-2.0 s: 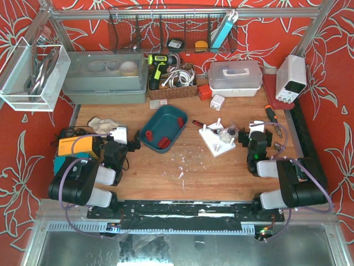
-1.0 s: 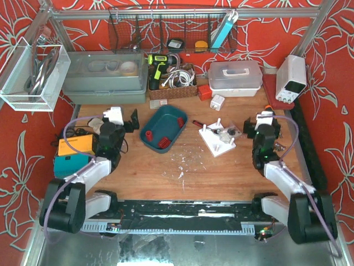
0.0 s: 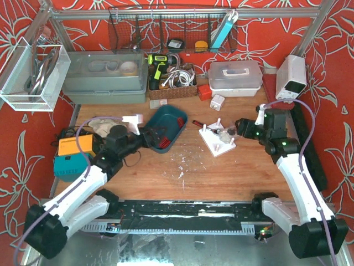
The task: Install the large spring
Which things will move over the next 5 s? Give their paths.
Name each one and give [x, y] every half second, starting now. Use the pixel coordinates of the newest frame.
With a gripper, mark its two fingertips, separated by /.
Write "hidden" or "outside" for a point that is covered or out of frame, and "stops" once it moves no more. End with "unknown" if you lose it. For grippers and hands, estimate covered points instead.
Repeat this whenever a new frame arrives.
clear plastic bag of parts: [229, 134] [229, 134] [229, 134] [229, 134] [232, 128] [238, 120] [242, 116] stops
robot's left gripper: [153, 128]/[166, 129] [174, 147]/[189, 157] [162, 140]/[179, 150] [159, 140]/[177, 149] [158, 139]/[176, 148] [159, 140]/[177, 149] [162, 140]/[180, 150] [164, 140]/[181, 151] [164, 140]/[181, 150] [164, 140]/[181, 150] [170, 143]/[185, 156]
robot's right gripper: [236, 122]/[253, 126] [234, 129]/[243, 131] [226, 131]/[238, 132] [226, 131]/[235, 131] [231, 127]/[233, 127] [237, 112]/[239, 112] [240, 113]/[247, 113] [229, 108]/[238, 108] [217, 128]/[224, 126] [215, 131]/[222, 130] [216, 130]/[221, 129]

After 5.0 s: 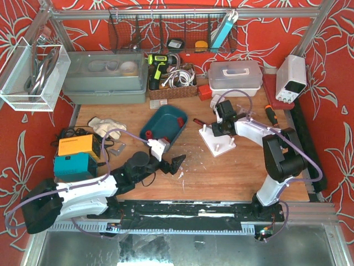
red-handled ratchet wrench: [207, 126] [206, 125] [210, 115] [220, 104] [217, 115] stops
robot's left gripper: [170, 144]/[185, 156] [170, 144]/[185, 157] [170, 144]/[185, 157] [170, 144]/[185, 156] [169, 144]/[185, 156] [168, 143]/[184, 154] [155, 136]/[175, 142] [142, 131]/[152, 130] [143, 128]/[152, 127] [144, 130]/[152, 129] [144, 133]/[153, 133]
robot's right gripper: [216, 130]/[221, 129] [216, 129]/[220, 128] [216, 115]/[220, 114] [229, 108]/[233, 107] [227, 117]/[231, 116] [227, 112]/[236, 110] [214, 117]/[232, 115] [209, 133]/[229, 129] [214, 132]/[234, 129] stops

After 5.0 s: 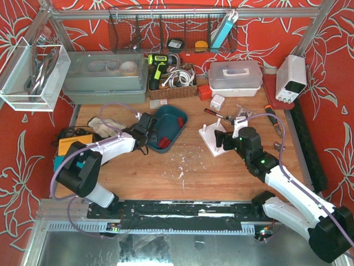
narrow red spring: hidden hidden hidden hidden [175, 123] [177, 121] [179, 123] [187, 122] [199, 120] hidden hidden
robot's left gripper: [144, 133]/[153, 132] [148, 132]/[155, 131] [151, 130]/[157, 130] [165, 114]/[171, 115] [177, 123]/[182, 127] [179, 118]/[184, 122] [179, 120]/[184, 124] [180, 123]/[185, 128] [169, 128]/[187, 139] [163, 138]/[180, 149] [164, 137]/[182, 148]
robot's right gripper: [215, 131]/[236, 128] [216, 130]/[236, 128] [216, 130]/[237, 128] [215, 122]/[234, 124] [196, 117]/[200, 124] [183, 118]/[185, 128] [181, 113]/[180, 122] [184, 117]/[185, 121] [201, 111]/[206, 111] [209, 109]/[216, 108] [219, 109]/[226, 109]

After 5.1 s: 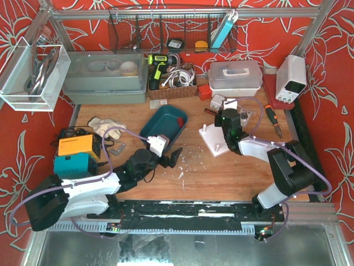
robot's left gripper: [164, 137]/[182, 148] [164, 136]/[182, 148] [165, 136]/[182, 148] [165, 136]/[182, 148] [165, 136]/[182, 148] [165, 136]/[182, 149] [165, 136]/[182, 149] [158, 135]/[177, 143] [163, 123]/[172, 122] [176, 122]/[182, 120] [177, 124]/[184, 122]
robot's right gripper: [220, 108]/[227, 108] [220, 106]/[227, 107] [219, 107]/[226, 107] [219, 108]/[225, 109] [218, 109]/[225, 109] [217, 111]/[223, 111] [215, 112]/[225, 113] [218, 100]/[237, 99] [223, 132]/[244, 131] stops

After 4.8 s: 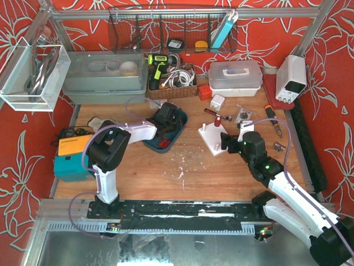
red coil spring: hidden hidden hidden hidden hidden hidden [173, 111] [177, 121] [180, 138] [182, 153] [183, 154]
robot's left gripper: [177, 123]/[183, 122] [175, 123]/[182, 121] [170, 122]/[178, 121] [174, 123]/[183, 121] [173, 123]/[180, 122] [170, 123]/[176, 123] [166, 116]/[172, 117] [181, 133]/[186, 136] [179, 153]/[184, 158] stops
robot's right gripper: [222, 133]/[242, 132] [222, 134]/[243, 133] [222, 134]/[242, 133] [222, 134]/[242, 133] [222, 134]/[242, 132] [222, 134]/[242, 132] [222, 134]/[242, 132] [219, 132]/[240, 130] [197, 149]/[208, 144] [183, 157]/[190, 152] [178, 155]/[184, 151]

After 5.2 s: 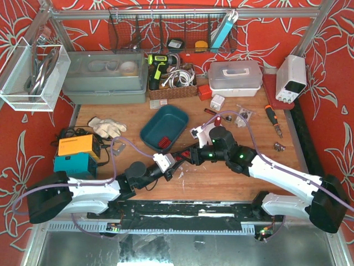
red coil spring: [184, 155] [191, 152] hidden hidden hidden hidden hidden hidden hidden hidden hidden
robot's left gripper: [181, 153]/[185, 159] [173, 144]/[187, 159] [165, 137]/[184, 149] [164, 137]/[183, 150] [164, 138]/[183, 150] [164, 137]/[183, 150] [164, 137]/[183, 150] [160, 130]/[175, 135] [162, 131]/[170, 131] [160, 133]/[167, 135] [159, 136]/[166, 138]
robot's right gripper: [178, 155]/[182, 152] [187, 149]/[192, 147] [220, 133]/[227, 132] [231, 131]/[238, 131] [230, 132]/[237, 132] [229, 133]/[236, 133] [227, 134]/[236, 134] [221, 128]/[238, 128] [206, 141]/[226, 136] stops

